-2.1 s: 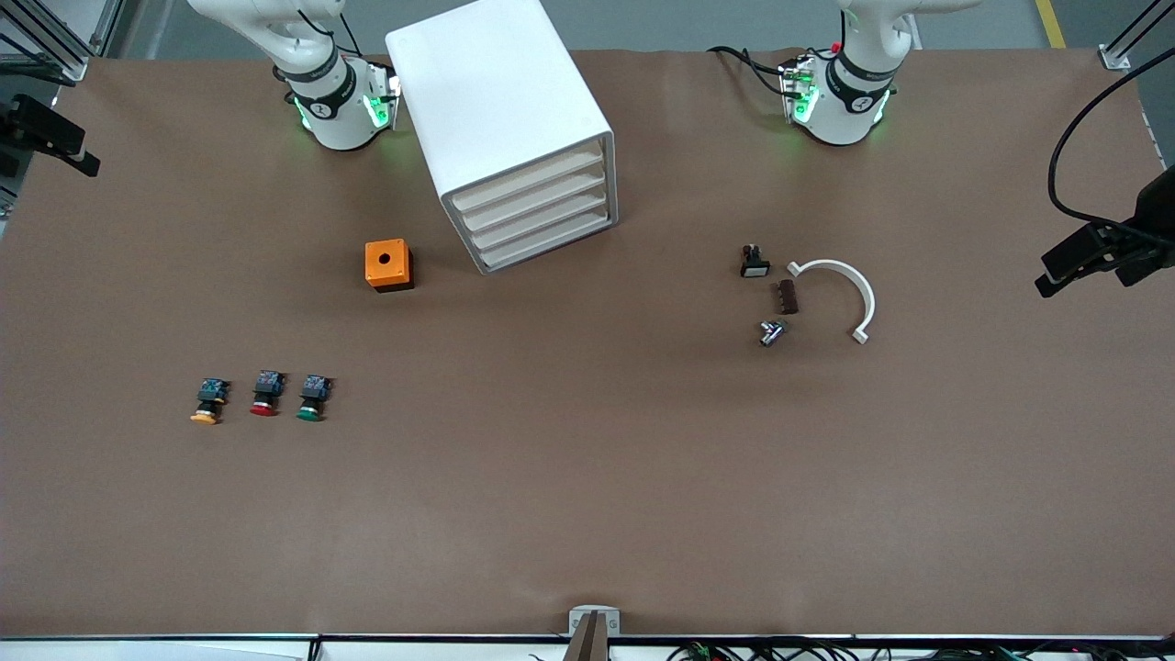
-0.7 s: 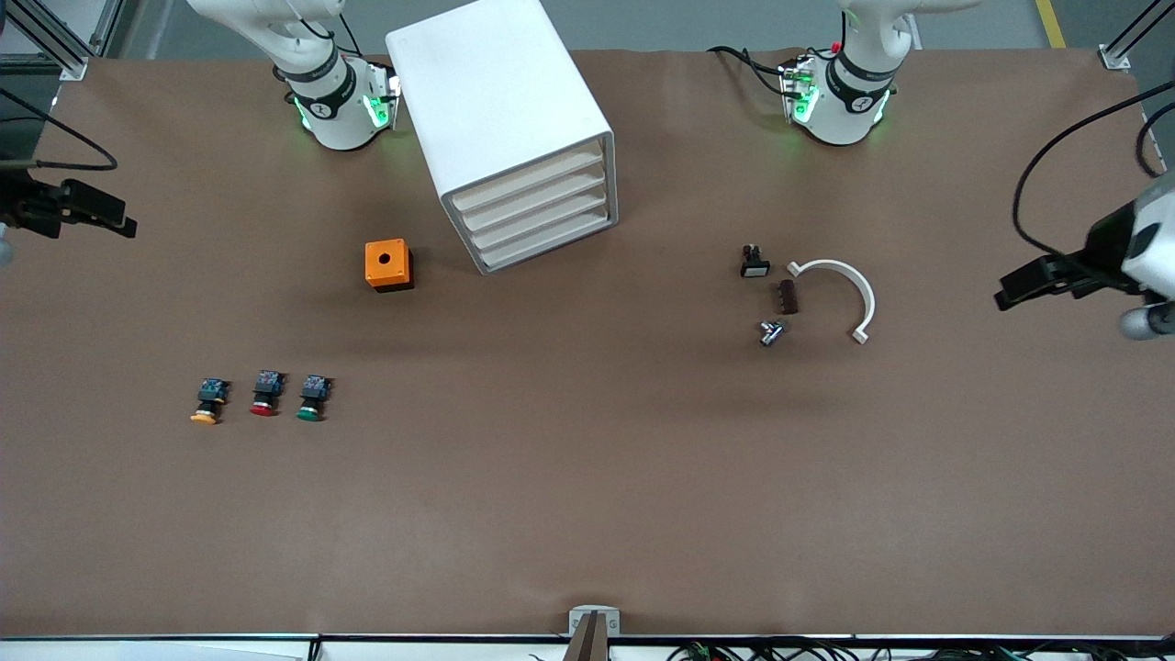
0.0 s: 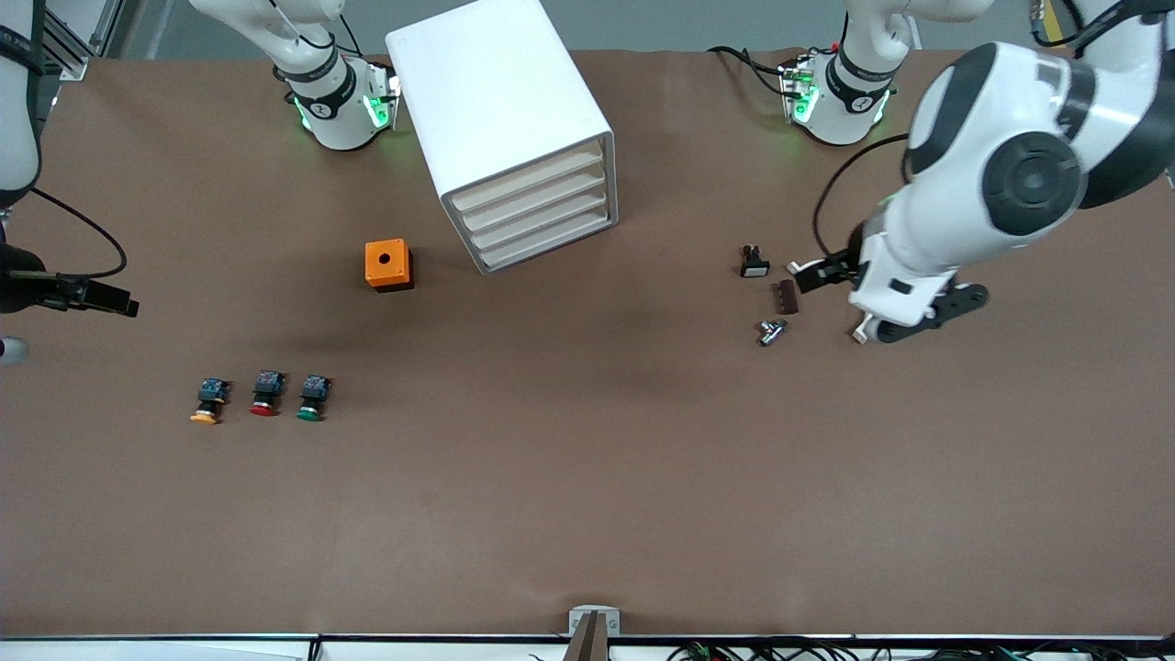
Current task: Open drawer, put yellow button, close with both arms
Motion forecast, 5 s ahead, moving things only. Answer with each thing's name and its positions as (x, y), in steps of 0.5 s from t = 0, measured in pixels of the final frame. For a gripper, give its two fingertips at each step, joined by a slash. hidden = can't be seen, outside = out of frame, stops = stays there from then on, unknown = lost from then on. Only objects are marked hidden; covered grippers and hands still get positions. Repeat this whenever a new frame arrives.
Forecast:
yellow push button: (209, 402) (209, 402) (209, 402) (209, 402) (209, 402) (210, 402) (211, 402) (210, 393) (206, 373) (203, 353) (235, 326)
white cabinet drawer: (501, 106) (501, 106) (501, 106) (501, 106) (501, 106) (501, 106) (501, 106) (502, 109) (505, 116) (508, 122) (518, 146)
robot's left gripper: (808, 281)/(868, 256) (703, 279)/(742, 231) (636, 274)/(649, 221) (606, 246)/(608, 203) (594, 221)/(594, 193) (577, 196)/(577, 175) (564, 179)/(564, 159) (555, 157)/(555, 145) (555, 154)/(554, 149) (557, 161)/(557, 156) (570, 187)/(570, 182)
robot's right gripper: (69, 304)/(133, 309) (91, 347)/(150, 353) (114, 376)/(169, 383) (146, 392)/(197, 398) (175, 392)/(222, 398) (188, 391)/(233, 397) (205, 394)/(225, 396) (197, 391)/(217, 393) (185, 374)/(206, 377) (197, 342)/(218, 348) (228, 311)/(249, 321)

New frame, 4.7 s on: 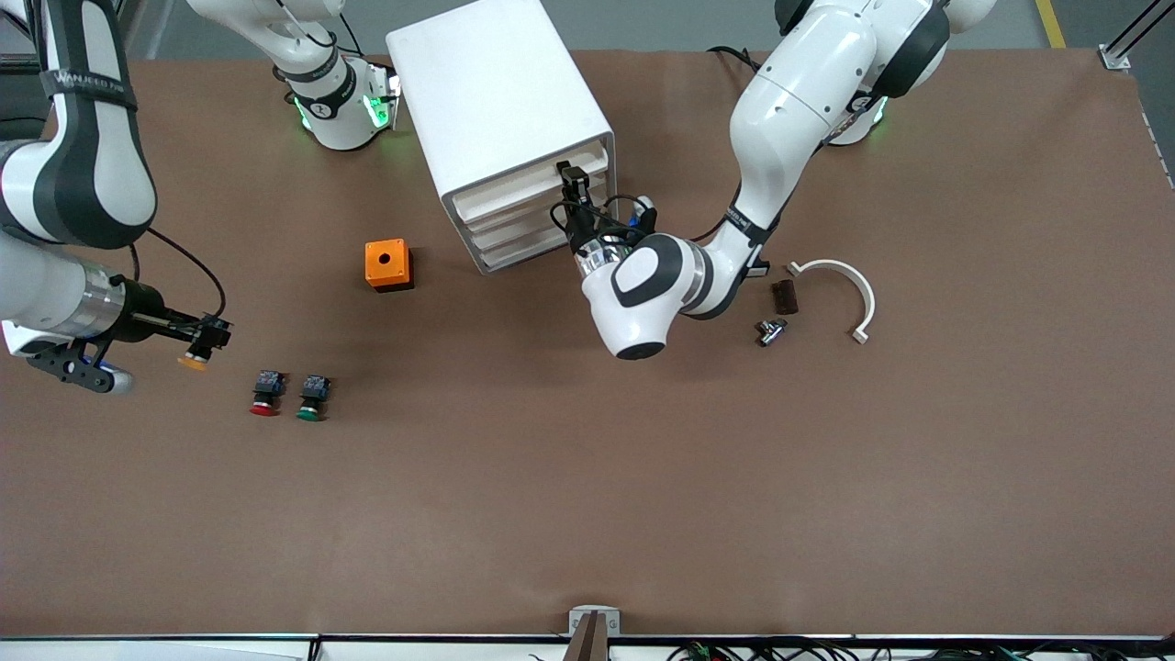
yellow push button: (202, 345) (256, 314) (331, 275) (417, 232) (485, 206) (542, 191) (554, 199) (566, 206) stops
white cabinet drawer: (509, 125) (524, 160) (534, 182) stops
robot's left gripper: (560, 167)/(560, 162) (577, 203)/(577, 198) (591, 231)/(591, 224) (591, 242)/(590, 226) (585, 262)/(593, 224) (588, 285)/(613, 240) (599, 308)/(635, 263) (626, 310)/(672, 276) (636, 313)/(687, 286) (618, 317)/(671, 293) (600, 322)/(651, 296)
robot's right gripper: (203, 330)/(225, 338) (251, 298)/(272, 310) (333, 257)/(353, 272) (424, 214)/(443, 230) (498, 183)/(515, 199) (545, 178)/(561, 194) (571, 189)/(585, 205) (574, 195)/(588, 211) (566, 184)/(598, 221) (550, 196)/(587, 232) (451, 244)/(498, 276)

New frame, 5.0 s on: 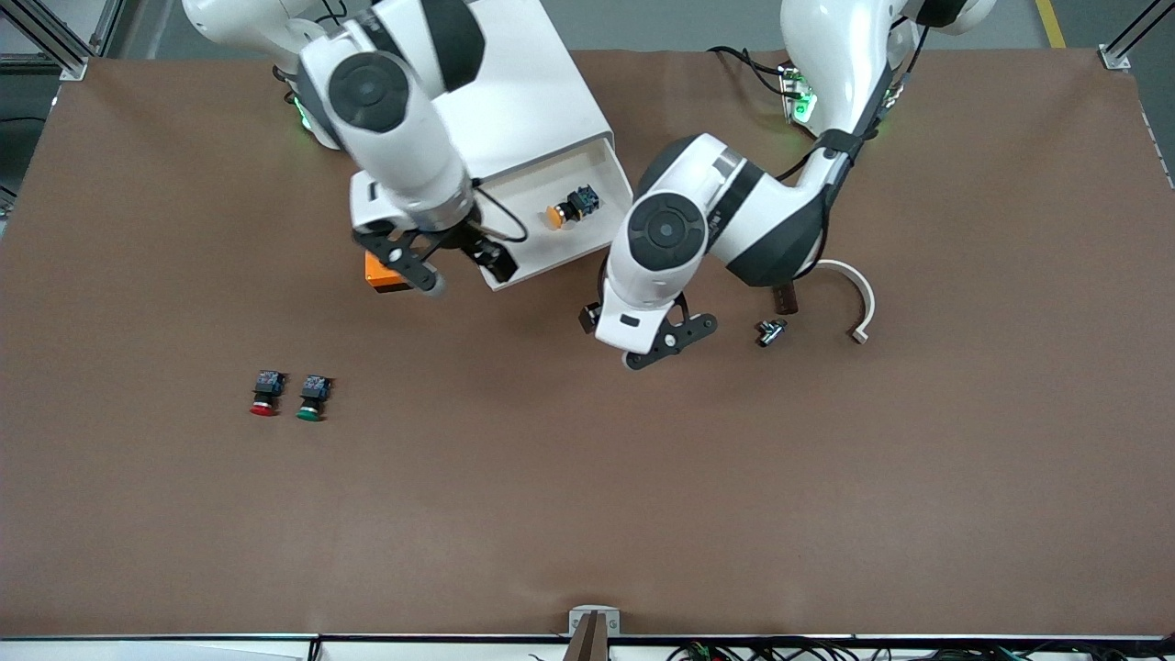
white cabinet drawer: (536, 185) (536, 185) (530, 175) (519, 153) (508, 123) (503, 111) stops
robot's left gripper: (601, 322)/(652, 297) (573, 296)/(624, 272) (549, 273)/(598, 249) (535, 254)/(583, 230) (522, 230)/(569, 206) (514, 213)/(559, 188) (514, 213)/(559, 188) (524, 240)/(569, 211) (596, 263)/(650, 236) (714, 243)/(779, 229) (855, 230)/(926, 223)
robot's right gripper: (456, 242)/(503, 274) (317, 262)/(374, 285) (183, 268)/(243, 280) (92, 266)/(153, 272) (68, 264)/(134, 272) (37, 263)/(108, 270) (31, 229)/(103, 236) (17, 206)/(90, 213) (43, 185)/(115, 188) (53, 167)/(124, 169) (42, 167)/(115, 171)

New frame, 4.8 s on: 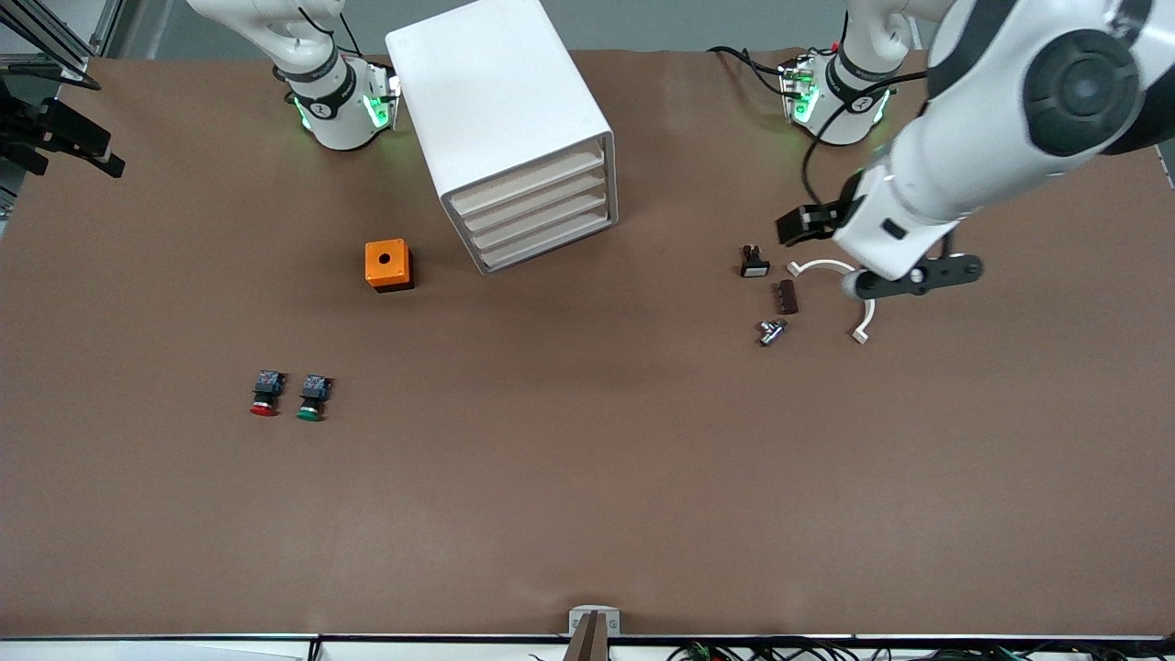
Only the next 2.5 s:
robot's left gripper: (786, 239)/(855, 228) (909, 216)/(982, 212) (979, 225)/(1050, 223) (1053, 226)/(1127, 217) (1077, 231)/(1155, 221) (1078, 249)/(1158, 242)

